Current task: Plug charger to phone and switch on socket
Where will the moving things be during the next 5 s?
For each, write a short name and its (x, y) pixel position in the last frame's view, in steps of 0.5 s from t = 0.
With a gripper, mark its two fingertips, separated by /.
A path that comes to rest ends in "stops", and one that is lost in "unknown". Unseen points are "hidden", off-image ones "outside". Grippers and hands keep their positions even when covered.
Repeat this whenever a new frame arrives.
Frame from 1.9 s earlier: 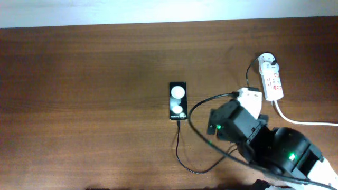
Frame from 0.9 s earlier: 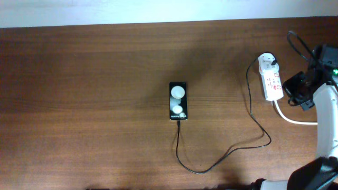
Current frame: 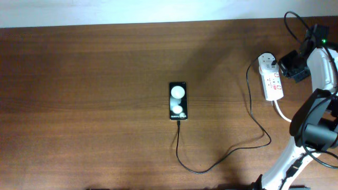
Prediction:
robot's left gripper: outside outside outside outside outside outside outside (58, 153)/(91, 148) (83, 123)/(109, 118) (90, 122)/(114, 117) (90, 122)/(114, 117)
robot's right gripper: (284, 73)/(284, 73) (281, 75)/(281, 76) (277, 74)/(277, 74) (276, 74)/(276, 74) (269, 80)/(269, 80) (302, 86)/(302, 86) (315, 119)/(315, 119) (310, 142)/(310, 142) (299, 156)/(299, 156) (297, 155)/(297, 155) (285, 145)/(318, 168)

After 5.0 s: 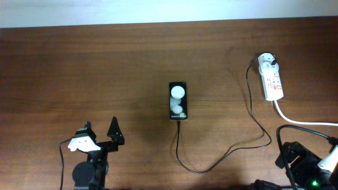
robot's right gripper: (285, 145)/(318, 168) (272, 130)/(300, 146) (246, 116)/(272, 119) (239, 114)/(263, 115) (238, 114)/(265, 114) stops

